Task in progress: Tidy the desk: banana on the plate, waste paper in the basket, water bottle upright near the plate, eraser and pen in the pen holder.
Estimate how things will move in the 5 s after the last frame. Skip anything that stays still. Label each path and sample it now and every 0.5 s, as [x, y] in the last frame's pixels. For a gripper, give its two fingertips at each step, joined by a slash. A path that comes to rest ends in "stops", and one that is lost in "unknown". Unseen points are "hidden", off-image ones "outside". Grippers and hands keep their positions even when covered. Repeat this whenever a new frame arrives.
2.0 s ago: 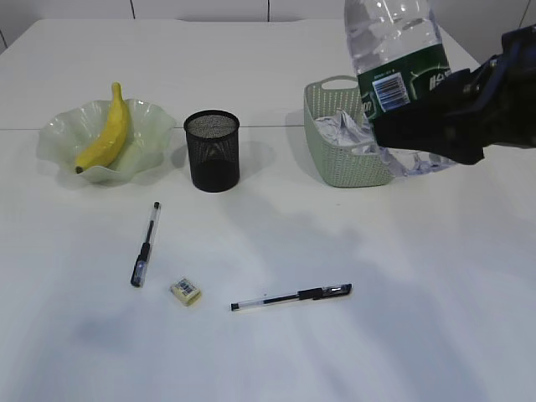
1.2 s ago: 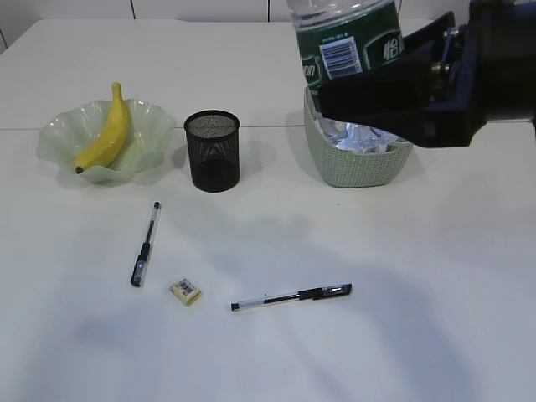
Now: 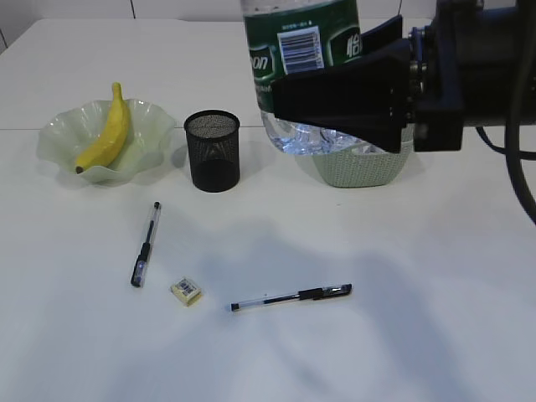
robot's left gripper: outside outside outside outside [166, 12]/[181, 34] outside outside outside outside outside outside

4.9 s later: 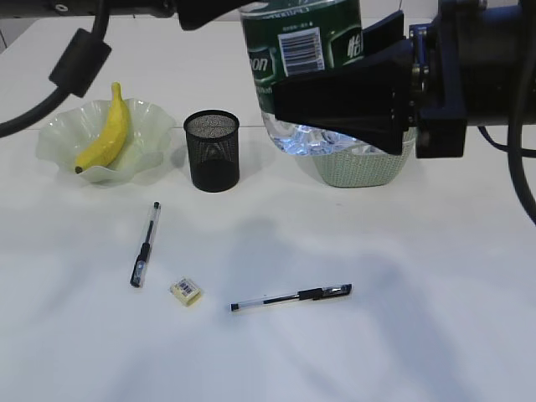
clear water bottle with green label: [303, 44] [302, 44] [301, 45] [310, 44] [308, 42] [282, 42] [246, 39] [168, 31] [77, 28] [63, 47] [50, 60]
robot's left gripper: outside outside outside outside outside outside outside outside outside [57, 8]/[65, 17] [40, 22]/[50, 31]
robot's right gripper: [277, 94]/[290, 69] [277, 95]/[291, 69] [276, 96]/[292, 67] [284, 97]/[301, 64] [284, 97]/[304, 62] [287, 91]/[311, 55] [292, 84]/[320, 47] [292, 84]/[321, 47] [295, 85]/[324, 48] [312, 73]/[348, 45] [366, 56]/[413, 36]

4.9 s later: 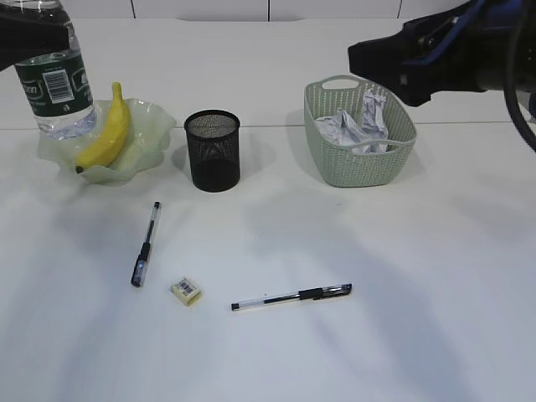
clear water bottle with green label: [50, 60] [47, 60] [45, 67] [45, 84] [48, 101] [50, 104] [58, 118] [66, 128] [71, 144] [76, 161] [87, 173]
robot's left gripper: [43, 23]/[52, 31] [38, 22]/[48, 30] [39, 23]/[48, 31] [43, 47]/[52, 55] [39, 68]/[50, 79] [47, 88]/[59, 99] [59, 90]/[71, 103] [62, 94]/[73, 108] [68, 109]/[80, 125] [77, 135]/[88, 149] [86, 145]/[97, 158]
robot's right gripper: [352, 60]/[397, 38] [377, 56]/[425, 36] [392, 172]/[431, 148] [457, 168]/[505, 151] [456, 163]/[504, 146] stops

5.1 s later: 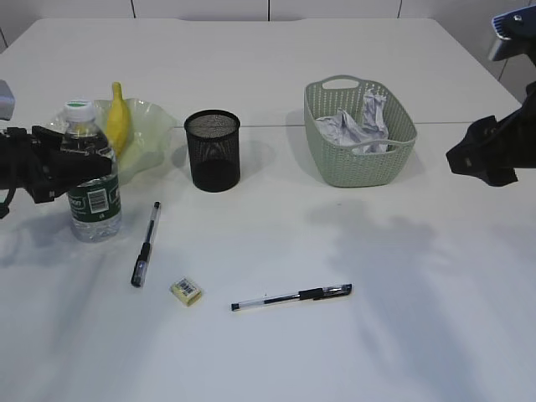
robot's left gripper: [89, 145]/[100, 159] [95, 156]/[105, 170] [92, 158]/[101, 173] [92, 158]/[101, 174] [91, 157]/[102, 176] [89, 155]/[103, 175] [78, 123]/[94, 145] [60, 75]/[77, 98] [42, 65]/[62, 86] [37, 148]/[63, 166] [5, 199]/[38, 216]

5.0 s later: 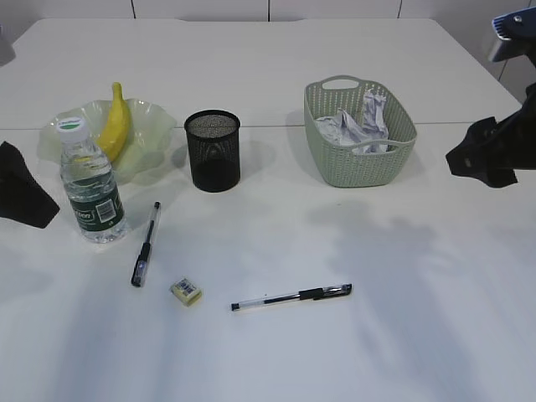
robot's left gripper: [8, 196]/[41, 213] outside outside/[27, 213] outside outside outside outside outside outside outside outside
robot's right gripper: [459, 163]/[507, 145] [457, 162]/[504, 144] [462, 194]/[509, 179] [449, 209]/[496, 198] [452, 221]/[498, 207] [399, 219]/[441, 198] [288, 197]/[324, 175] [215, 251]/[251, 224] [180, 256]/[215, 231] [175, 282]/[210, 256] [176, 298]/[209, 272]

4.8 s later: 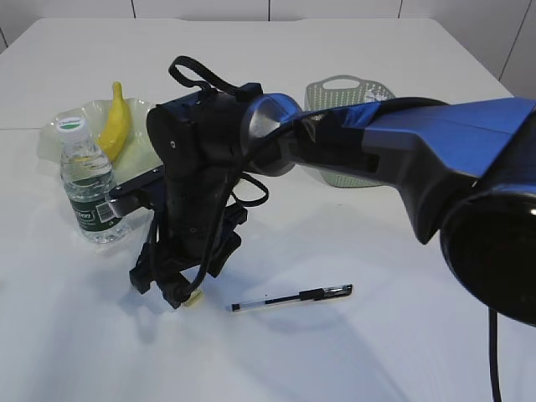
small yellow eraser: [186, 291] [186, 291] [186, 291] [186, 293] [191, 281] [207, 243] [265, 162] [251, 132] hidden hidden hidden
robot's right gripper: [176, 298]/[210, 273] [174, 299]/[207, 274] [171, 305]/[204, 280] [177, 301]/[196, 287] [182, 300]/[195, 289] [200, 247]/[214, 238] [278, 158]/[291, 152] [252, 108]/[264, 104] [228, 118]/[238, 114] [216, 102]/[226, 98] [207, 105]/[217, 100]

